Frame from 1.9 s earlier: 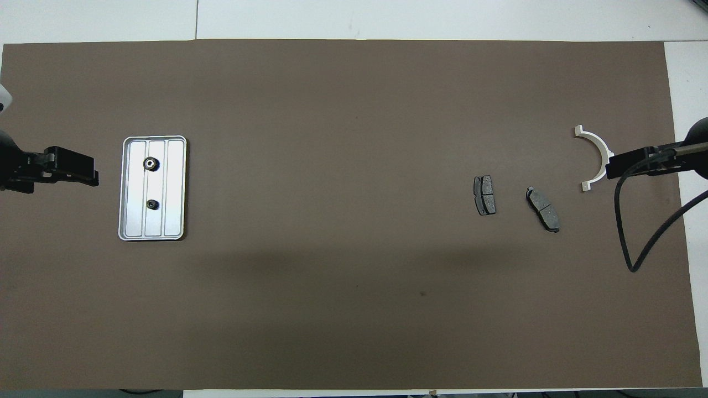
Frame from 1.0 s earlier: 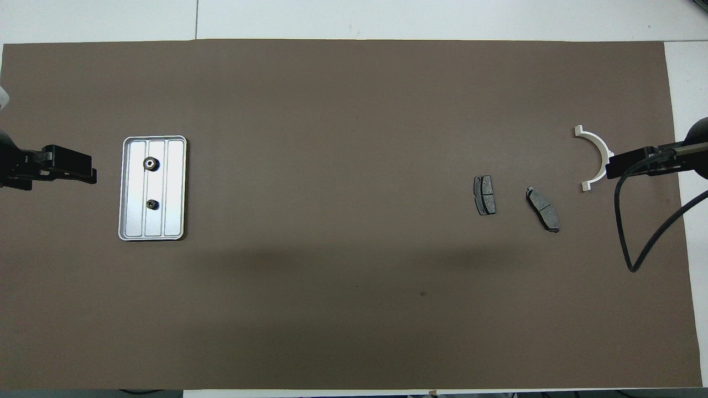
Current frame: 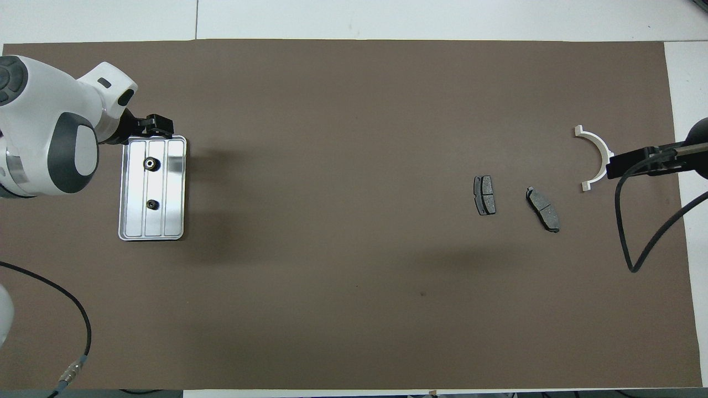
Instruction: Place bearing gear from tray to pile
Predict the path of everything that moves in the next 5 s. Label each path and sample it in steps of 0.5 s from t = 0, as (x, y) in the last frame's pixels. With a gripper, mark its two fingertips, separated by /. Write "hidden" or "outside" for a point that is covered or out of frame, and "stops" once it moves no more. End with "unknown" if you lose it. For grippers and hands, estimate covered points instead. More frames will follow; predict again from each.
larger black bearing gear: (150, 164) (150, 164) (150, 164) (150, 164) (154, 162) (237, 158) hidden (315, 191) (315, 191) (315, 191) hidden
robot's left gripper: (165, 132)/(125, 138) (158, 145)/(124, 152) (163, 156)/(136, 162) (164, 159)/(137, 164) (159, 160)/(146, 163) (240, 139)/(227, 146) (325, 177)/(312, 184) (321, 185)/(306, 193) (251, 179)/(210, 188) (165, 183)/(132, 186) (159, 195)/(134, 198)
robot's right gripper: (673, 164)/(612, 171) (657, 170)/(598, 177) (566, 175)/(515, 177) (546, 171)/(499, 172) (546, 170)/(499, 171) (545, 168)/(499, 168) (545, 168)/(499, 168) (546, 168)/(499, 168) (531, 169)/(485, 169) (424, 185)/(379, 176) (361, 195)/(322, 183)

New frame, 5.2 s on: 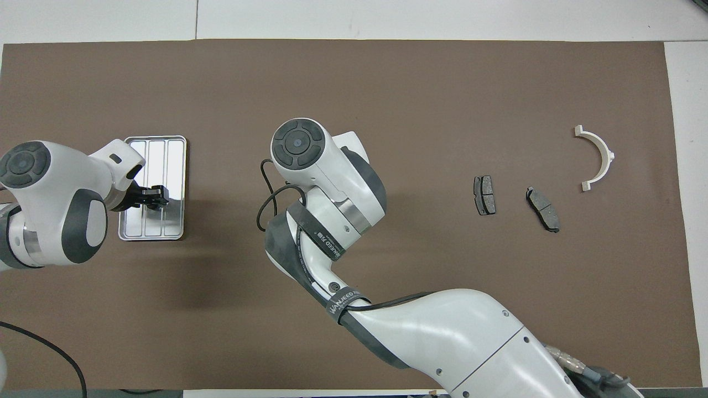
smaller black bearing gear: (152, 205) (152, 205) (154, 206) (146, 201) (109, 205) (151, 206) (236, 198) hidden hidden (311, 185) (311, 185)
robot's left gripper: (162, 199)/(136, 201) (162, 201)/(139, 204) (160, 203)/(143, 205) (152, 197)/(142, 199) (111, 204)/(99, 205) (161, 203)/(149, 207) (274, 185)/(265, 191) (310, 175)/(302, 180) (315, 181)/(306, 187) (261, 153)/(225, 175) (61, 188)/(1, 207)
robot's right gripper: (346, 193)/(309, 180) (333, 195)/(298, 181) (331, 195)/(300, 183) (319, 188)/(305, 183) (326, 187)/(314, 182) (457, 137)/(439, 137) (543, 107)/(526, 111) (531, 120)/(517, 124) (527, 117)/(514, 121) (527, 117)/(508, 122) (501, 122)/(461, 129)

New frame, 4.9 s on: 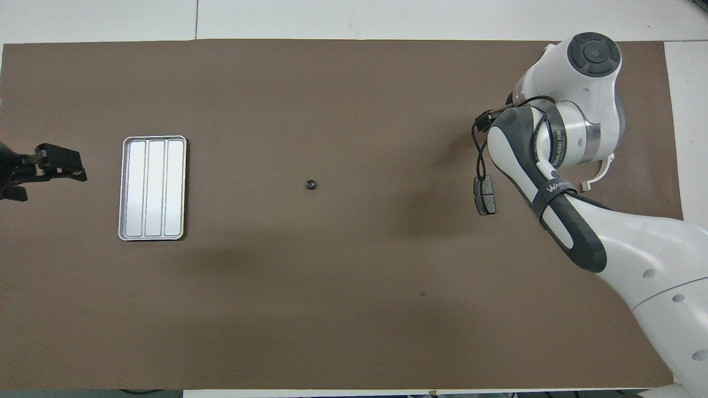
robot's left gripper: (80, 173)/(24, 192) (54, 199)/outside (60, 200)/outside (78, 193)/(17, 205) (66, 194)/(3, 206) (73, 195)/(9, 206) (83, 192)/(21, 202) (86, 189)/(25, 199) (100, 190)/(38, 198) stops
robot's right gripper: (522, 116)/(484, 126) (405, 163)/(362, 156) (342, 192)/(304, 181) (336, 197)/(301, 186) (332, 194)/(300, 185) (322, 188)/(309, 184) (320, 188)/(311, 185) (393, 145)/(382, 143) (472, 114)/(461, 115) (471, 126)/(461, 127) (474, 126)/(460, 128)

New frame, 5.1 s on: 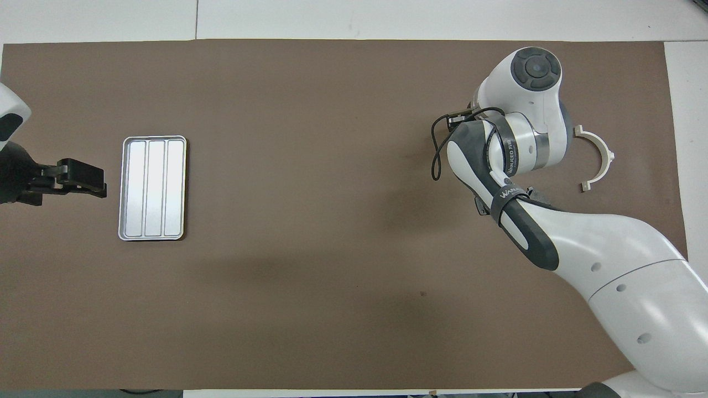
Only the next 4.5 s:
robot's right gripper: (476, 125)/(458, 128) (489, 122)/(452, 127) (501, 118)/(463, 122) (551, 111)/(507, 115) (634, 143)/(577, 148) (675, 184)/(613, 188) (677, 174)/(614, 178) (683, 167)/(618, 172) stops

